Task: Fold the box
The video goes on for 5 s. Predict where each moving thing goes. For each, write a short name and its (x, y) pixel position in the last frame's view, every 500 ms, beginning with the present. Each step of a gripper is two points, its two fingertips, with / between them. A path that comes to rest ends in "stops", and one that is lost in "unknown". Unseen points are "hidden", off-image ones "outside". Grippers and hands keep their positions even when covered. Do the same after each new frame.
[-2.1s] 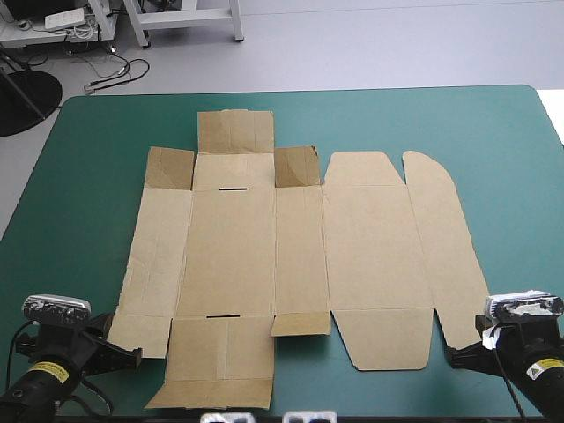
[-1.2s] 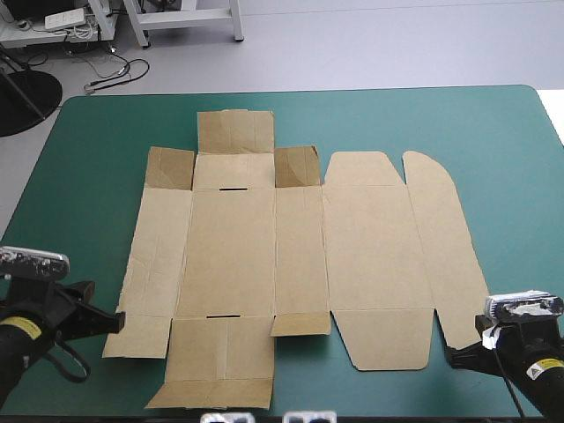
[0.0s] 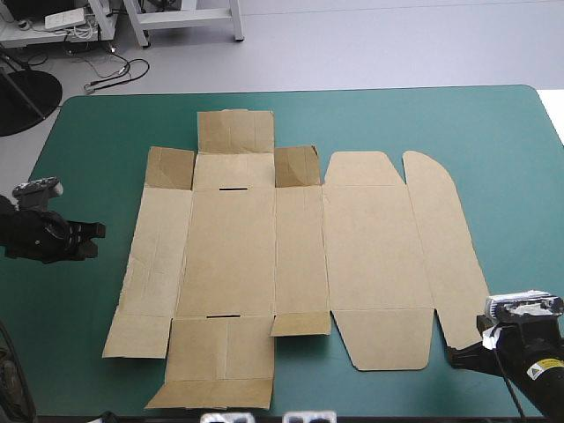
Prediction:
brown cardboard box: (293, 259) (293, 259) (293, 259) (300, 258) (307, 247) (315, 232) (314, 263) (323, 284) (326, 291) (333, 296) (333, 296)
left gripper: (93, 256)/(97, 247) (118, 277)/(133, 262) (140, 295)/(168, 274) (161, 293)/(176, 282) (173, 246)/(180, 242) (180, 185)/(185, 186) (219, 181)/(221, 185) (251, 204)/(253, 210) (265, 214)/(266, 220) (269, 223)/(270, 229) (268, 224)/(269, 230)
right gripper: (478, 317)/(485, 316) (478, 317)/(485, 316) (478, 317)/(485, 316) (478, 317)/(485, 316) (478, 317)/(485, 316) (478, 317)/(485, 316) (478, 317)/(485, 316) (478, 317)/(485, 316) (482, 308)/(489, 307) (487, 265)/(493, 265) (476, 183)/(482, 184)

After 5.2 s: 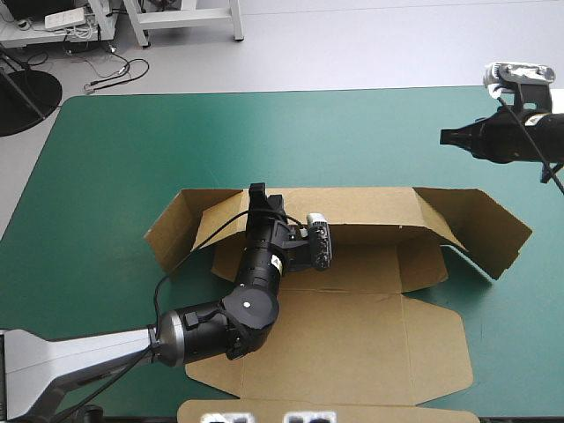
brown cardboard box: (333, 296) (333, 296) (331, 298) (326, 296) (331, 291) (324, 293) (318, 294) stops
left gripper: (268, 225)/(269, 231) (268, 225)/(269, 231) (268, 225)/(269, 231) (275, 208)/(281, 234) (285, 186)/(300, 231) (287, 190)/(295, 217) (289, 193)/(292, 205) (289, 190)/(291, 200) stops
right gripper: (471, 152)/(478, 153) (447, 193)/(453, 195) (439, 210)/(445, 212) (443, 218)/(450, 220) (445, 219)/(451, 222) (437, 236)/(443, 238) (429, 252)/(436, 253) (421, 262)/(427, 262) (415, 265)/(420, 264) (411, 275)/(417, 273) (399, 254)/(414, 246)

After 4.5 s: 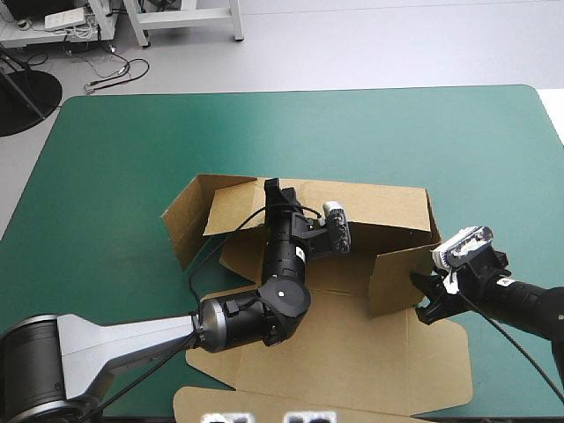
brown cardboard box: (316, 293) (316, 292) (317, 290) (316, 290) (315, 291) (314, 291) (314, 281) (314, 281) (316, 287) (317, 292) (317, 293)
left gripper: (291, 188)/(292, 197) (291, 187)/(292, 196) (293, 186)/(294, 196) (269, 166)/(283, 183) (245, 147)/(271, 170) (221, 128)/(259, 157) (124, 140)/(143, 151) (88, 154)/(97, 157) (93, 170)/(101, 172) (98, 186)/(105, 186) (93, 192)/(100, 191)
right gripper: (411, 276)/(417, 273) (400, 253)/(415, 245) (412, 234)/(422, 230) (411, 234)/(422, 231) (410, 235)/(421, 231) (410, 235)/(420, 232) (424, 222)/(435, 220) (422, 206)/(436, 205) (407, 188)/(428, 188) (393, 171)/(419, 172) (385, 191)/(411, 189)

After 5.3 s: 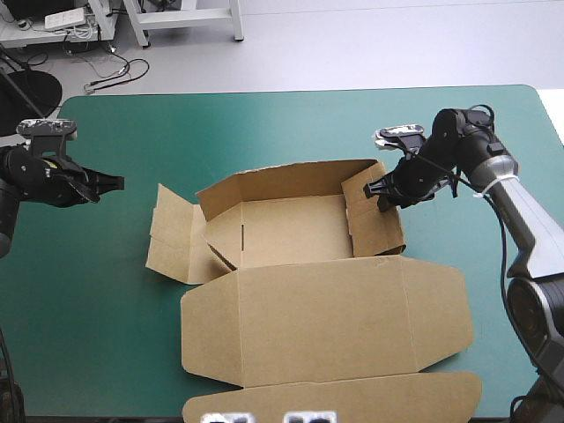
brown cardboard box: (317, 293) (315, 283) (303, 232) (300, 216) (298, 201) (302, 195) (307, 190) (310, 185) (312, 181) (312, 177) (311, 175)
left gripper: (88, 194)/(95, 192) (83, 189)/(90, 186) (59, 175)/(63, 168) (111, 155)/(113, 148) (162, 135)/(161, 129) (173, 137)/(172, 131) (183, 139)/(182, 133) (191, 139)/(190, 133) (195, 136)/(194, 131) (198, 134)/(197, 127) (186, 121)/(185, 112)
right gripper: (381, 210)/(405, 204) (379, 204)/(393, 201) (387, 142)/(399, 140) (396, 124)/(409, 122) (405, 106)/(418, 104) (405, 102)/(417, 100) (404, 98)/(416, 97) (404, 97)/(417, 95) stops

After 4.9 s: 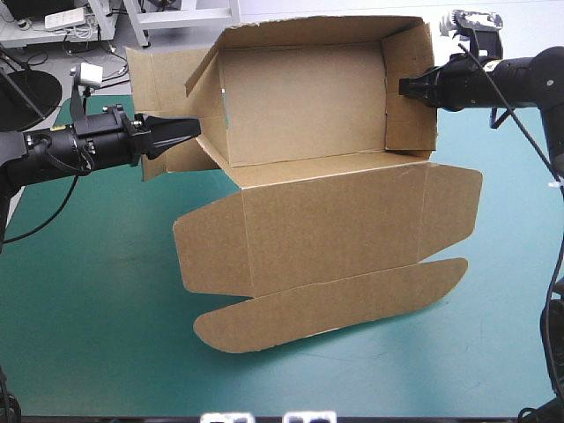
brown cardboard box: (312, 174) (307, 177) (293, 181) (296, 177) (304, 172) (317, 174) (321, 176) (319, 175) (303, 184) (284, 197) (285, 214)
left gripper: (200, 132)/(199, 123) (130, 78)/(127, 69) (116, 96)/(115, 89) (145, 101)/(145, 95) (182, 99)/(181, 93) (212, 107)/(211, 99) (227, 113)/(226, 104) (227, 115)/(227, 106) (218, 128)/(218, 120) (201, 143)/(204, 135) (197, 151)/(207, 144)
right gripper: (405, 93)/(418, 92) (405, 96)/(418, 95) (402, 96)/(414, 94) (400, 95)/(412, 93) (398, 95)/(411, 93) (398, 95)/(411, 93) (400, 95)/(412, 93) (398, 94)/(410, 93) (379, 103)/(390, 102) (356, 117)/(366, 116) (357, 130)/(368, 130)

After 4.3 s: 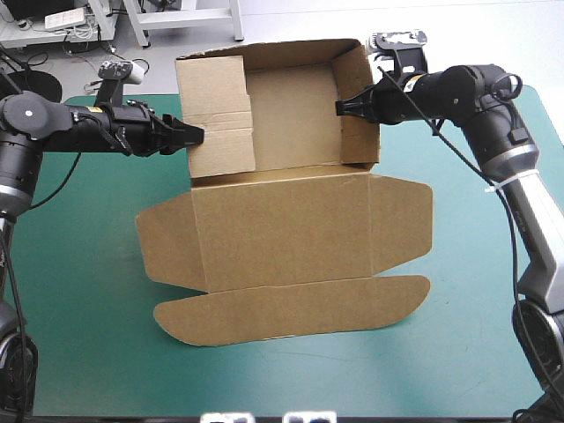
brown cardboard box: (284, 192) (284, 209) (285, 225) (285, 242) (286, 261) (287, 281) (291, 281) (292, 281) (292, 281) (294, 280) (296, 280)
left gripper: (203, 140)/(204, 132) (199, 148)/(206, 141) (195, 156)/(209, 150) (190, 165)/(211, 159) (197, 181)/(215, 180) (203, 198)/(219, 201) (204, 195)/(231, 200) (194, 150)/(221, 151) (143, 104)/(170, 99) (122, 193)/(151, 189) (103, 286)/(133, 283)
right gripper: (355, 113)/(366, 112) (357, 126)/(367, 126) (358, 140)/(369, 139) (360, 153)/(370, 153) (349, 173)/(360, 172) (337, 193)/(350, 190) (331, 183)/(358, 178) (341, 158)/(370, 154) (355, 147)/(384, 148) (356, 166)/(377, 164) (357, 185)/(369, 181)

